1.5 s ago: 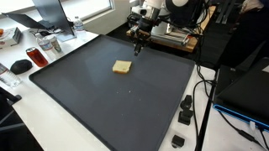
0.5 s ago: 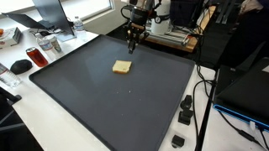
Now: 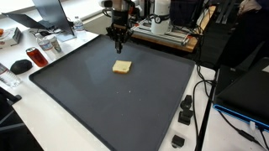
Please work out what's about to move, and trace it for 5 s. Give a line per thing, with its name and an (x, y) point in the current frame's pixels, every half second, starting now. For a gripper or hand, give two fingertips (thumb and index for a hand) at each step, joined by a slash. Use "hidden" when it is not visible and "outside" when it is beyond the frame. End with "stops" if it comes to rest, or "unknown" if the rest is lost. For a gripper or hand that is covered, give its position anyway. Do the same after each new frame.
operator's hand: outside outside outside outside outside (257, 11)/(263, 16) (257, 13)/(262, 17) (257, 14)/(262, 19) (259, 12)/(264, 16) (261, 5)/(266, 9) outside
gripper: (117, 48)/(121, 49) (119, 52)/(122, 52) (116, 55)/(120, 56) (118, 59)/(121, 60) (118, 64)/(121, 65) (118, 67)/(121, 67) (118, 67)/(121, 68) (118, 67)/(121, 68) (118, 67)/(121, 68) (118, 67)/(121, 68) (120, 66)/(124, 66)

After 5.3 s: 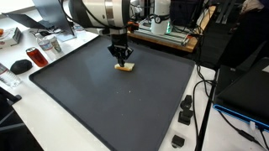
operator's hand: outside outside outside outside outside outside outside outside outside (224, 1)/(225, 4) (215, 1)/(217, 5)
gripper: (120, 63)/(123, 64) (118, 58)/(122, 60) (125, 61)/(129, 62) (128, 60)/(132, 62) (133, 59)/(136, 61) (134, 61)/(137, 63) (134, 60)/(137, 62) (124, 50)/(128, 52) (121, 48)/(125, 49) (120, 50)/(123, 51) (117, 53)/(120, 53)

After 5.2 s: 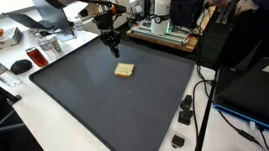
gripper: (115, 53)/(117, 53) (107, 52)/(109, 53) (111, 53)/(113, 53) (111, 49)/(114, 48) (114, 47)/(117, 46) (117, 49)/(120, 49) (116, 52)/(120, 51) (117, 50)/(121, 50) (123, 47)/(126, 47) (120, 52)/(123, 53) (119, 59)/(122, 60)

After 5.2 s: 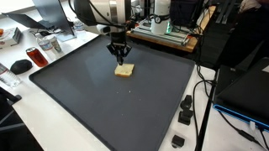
operator's hand: outside (258, 6)/(263, 10) (257, 12)/(261, 17) (253, 12)/(258, 17) (253, 9)/(258, 13) outside outside outside outside outside outside
gripper: (119, 61)/(122, 61) (121, 64)/(124, 65) (121, 66)/(124, 66) (120, 66)/(124, 67) (120, 66)/(123, 67) (120, 66)/(123, 66) (120, 64)/(123, 64) (120, 59)/(123, 60) (123, 59)/(127, 60) (129, 61)/(133, 62) (130, 57)/(133, 59)

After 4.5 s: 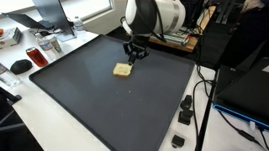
gripper: (129, 61)/(133, 62) (130, 57)/(133, 59) (132, 58)/(135, 60) (130, 56)/(133, 58) (126, 50)/(129, 51) (129, 48)/(133, 49) (121, 42)/(126, 42) (118, 46)/(121, 46) (115, 50)/(118, 50) (107, 51)/(109, 51) (104, 50)/(107, 50)

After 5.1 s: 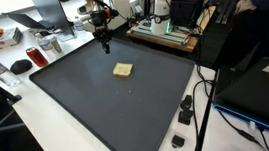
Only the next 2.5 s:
gripper: (106, 50)/(108, 50) (115, 48)/(119, 48) (122, 48)/(125, 48) (119, 46)/(123, 46) (124, 40)/(127, 41) (130, 32)/(133, 33)

